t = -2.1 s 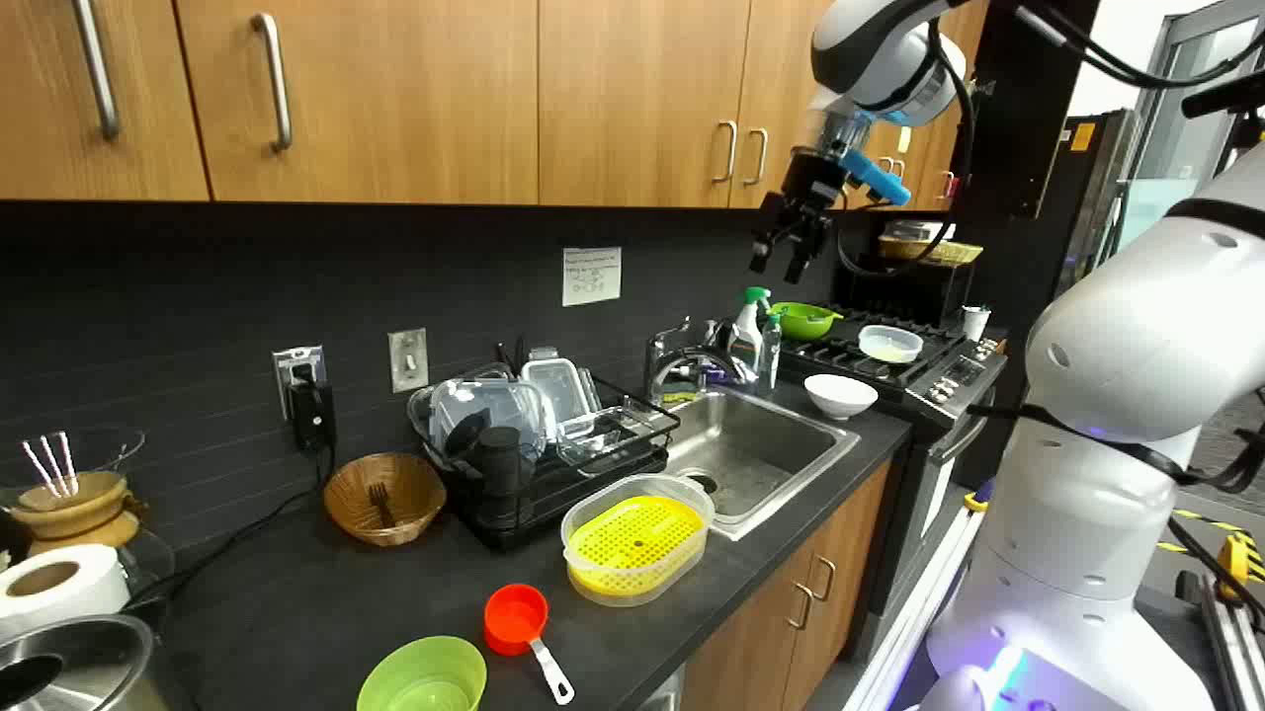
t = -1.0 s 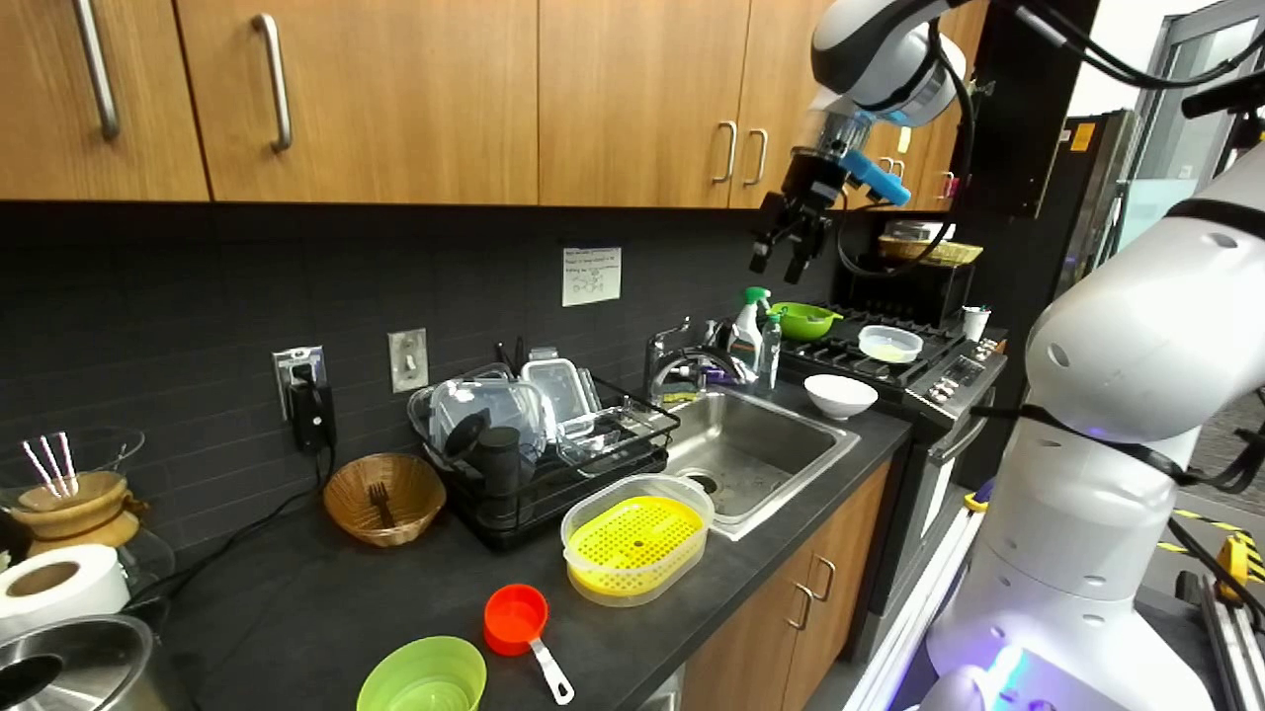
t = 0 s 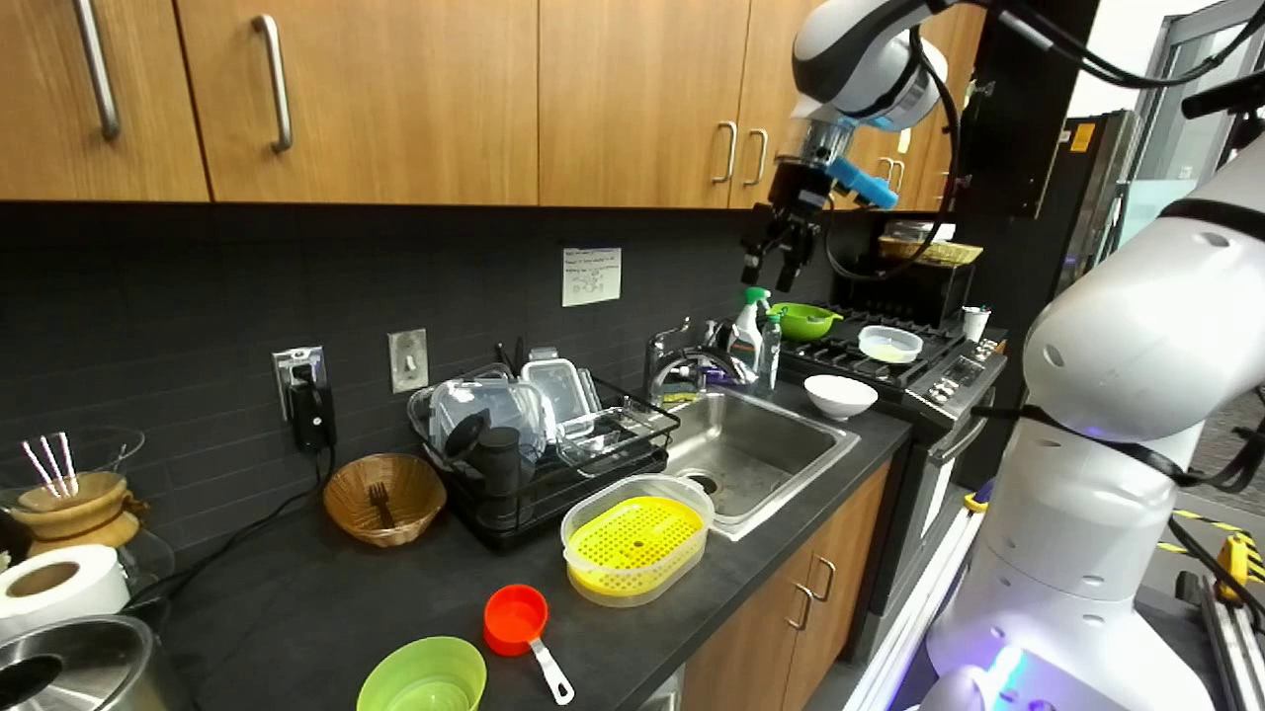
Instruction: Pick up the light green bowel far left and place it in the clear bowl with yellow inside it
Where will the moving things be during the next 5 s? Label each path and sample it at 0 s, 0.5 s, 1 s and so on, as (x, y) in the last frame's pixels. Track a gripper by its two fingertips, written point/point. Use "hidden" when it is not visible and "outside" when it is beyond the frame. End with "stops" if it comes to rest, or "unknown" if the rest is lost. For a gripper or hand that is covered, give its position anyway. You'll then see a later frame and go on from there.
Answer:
gripper: (780, 292)/(749, 286) (771, 302)/(740, 302) (756, 313)/(726, 323) (739, 330)/(709, 347) (718, 355)/(685, 381) (697, 373)/(666, 406) (661, 387)/(633, 424) (642, 407)/(618, 447) (631, 431)/(614, 477) (619, 446)/(613, 492) (634, 427)/(640, 464)

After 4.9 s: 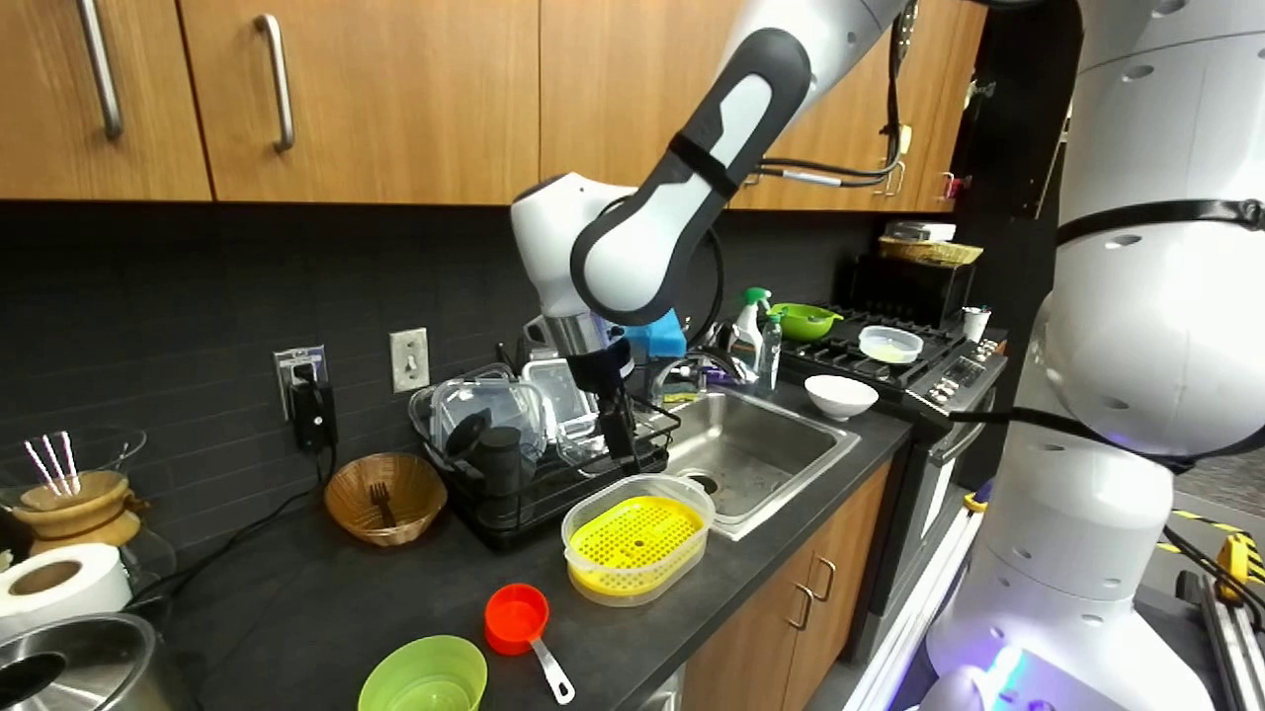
gripper: (628, 431)/(631, 470) (642, 423)/(649, 458) (642, 423)/(649, 459) (606, 441)/(621, 474) (566, 475)/(587, 508) (545, 504)/(568, 538) (532, 519)/(556, 552) (512, 538)/(541, 572) (474, 542)/(512, 575) (452, 558)/(498, 584) (440, 580)/(494, 600)

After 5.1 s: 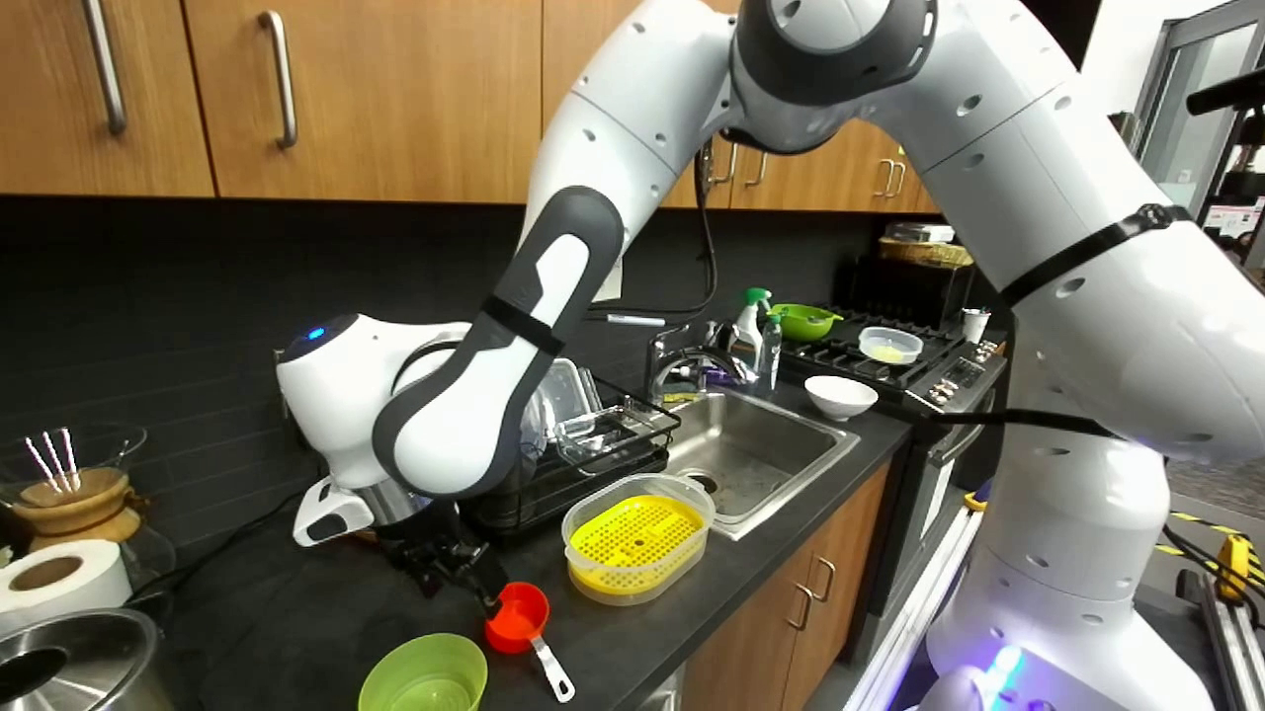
light green bowl: (423, 685) (423, 685) (423, 685) (423, 685) (423, 685) (423, 685) (423, 685) (423, 685) (415, 678) (401, 666) (404, 669)
gripper: (438, 588)/(493, 607) (420, 607)/(481, 624) (417, 597)/(478, 612) (424, 589)/(480, 602) (427, 594)/(482, 607) (415, 608)/(474, 617) (379, 630)/(445, 636) (352, 666)/(424, 671) (353, 672)/(395, 676) (361, 673)/(368, 674) (351, 679)/(355, 679)

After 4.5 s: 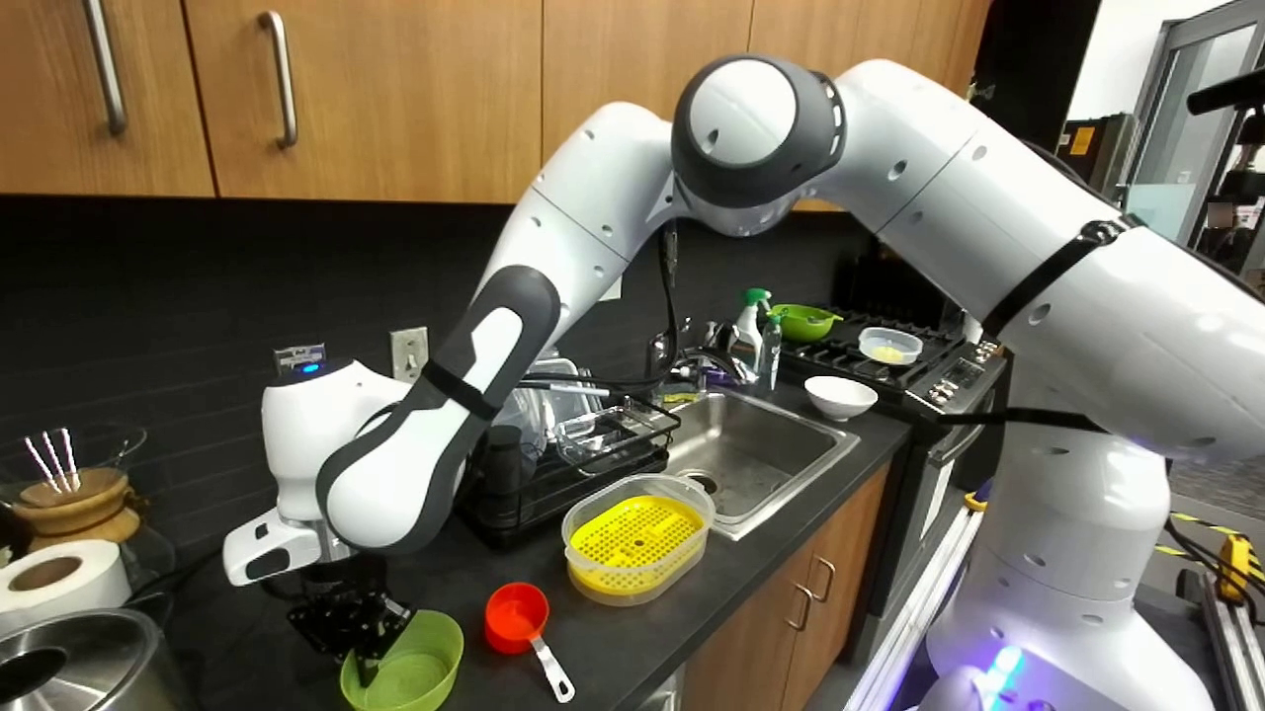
light green bowl: (401, 666) (404, 669) (406, 672) (418, 672) (437, 670) (473, 659) (520, 640) (568, 622) (593, 596) (604, 552) (612, 527)
gripper: (361, 673)/(369, 673) (351, 679)/(355, 680) (355, 675)/(359, 676) (381, 695)/(385, 695) (395, 692)/(399, 692) (416, 670)/(419, 671) (468, 653)/(471, 653) (525, 617)/(528, 618) (544, 590)/(547, 591) (557, 545)/(561, 545) (567, 522)/(570, 523)

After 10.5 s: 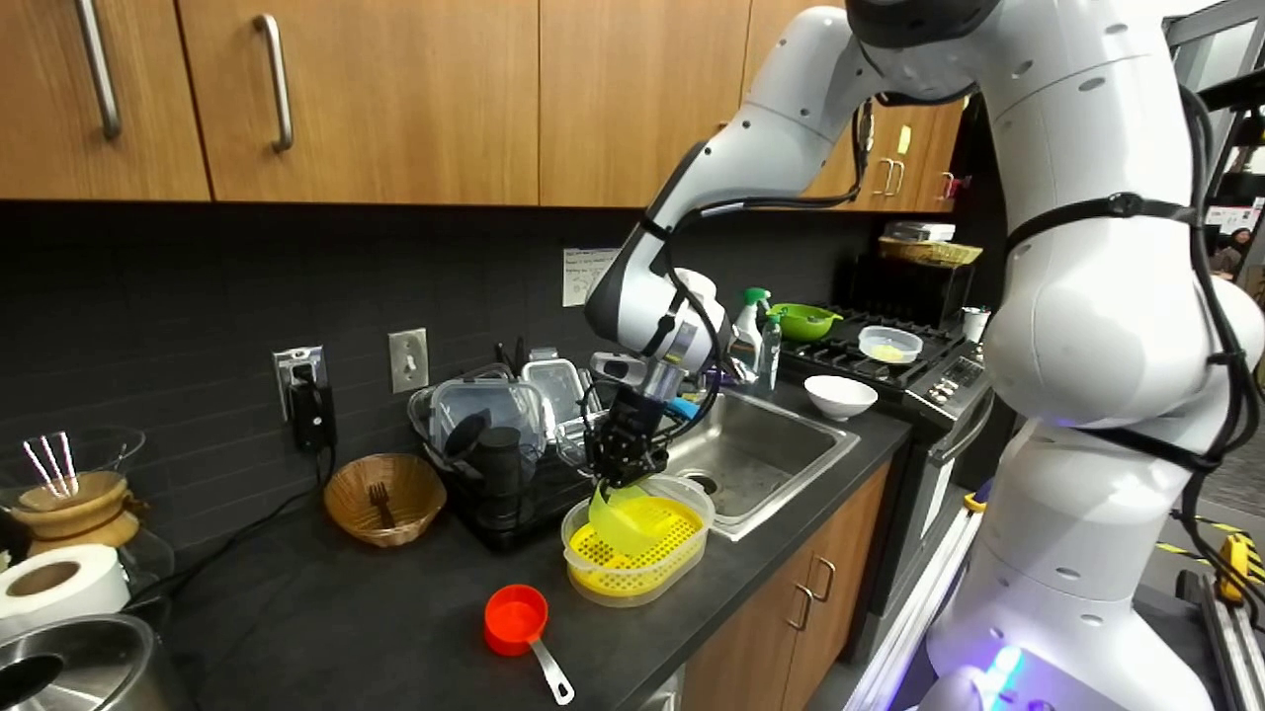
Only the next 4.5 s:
light green bowl: (629, 521) (627, 521) (613, 533) (611, 543) (606, 552) stops
gripper: (597, 504)/(599, 505) (595, 503)/(597, 505) (583, 517)/(585, 518) (564, 525)/(585, 539) (532, 551)/(573, 571) (536, 548)/(577, 568) (536, 548)/(577, 569) (534, 529)/(583, 560) (601, 542)/(646, 576) (657, 547)/(701, 587)

